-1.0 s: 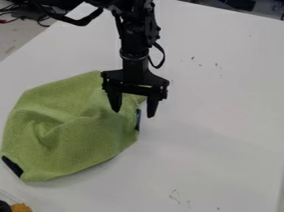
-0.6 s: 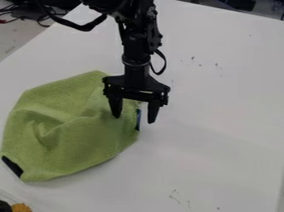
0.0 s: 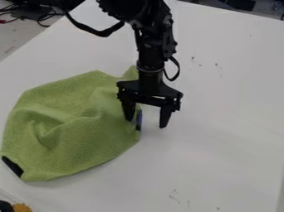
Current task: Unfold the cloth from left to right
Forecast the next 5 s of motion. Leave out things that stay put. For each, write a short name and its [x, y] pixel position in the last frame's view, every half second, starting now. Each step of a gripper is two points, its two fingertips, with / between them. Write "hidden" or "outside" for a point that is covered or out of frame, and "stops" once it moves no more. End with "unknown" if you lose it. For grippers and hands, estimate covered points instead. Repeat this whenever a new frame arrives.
green cloth: [75, 124] [74, 124] [74, 123] [75, 122] [80, 122] [89, 128] [95, 137] [97, 144] [98, 148] [99, 150] [99, 151]
black robot gripper: [129, 121]/[162, 128] [130, 122]/[155, 125] [133, 120]/[143, 120] [134, 117]/[139, 117] [146, 112]/[151, 112] [160, 132]/[165, 132] [165, 159]/[171, 159] [169, 171]/[174, 172] [166, 181]/[177, 182] [162, 185]/[185, 189] [154, 187]/[195, 195]

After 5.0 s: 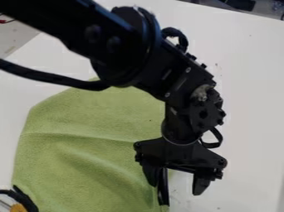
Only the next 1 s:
black robot gripper: [154, 187]/[195, 195] [161, 175]/[206, 186] [164, 153]/[209, 167]

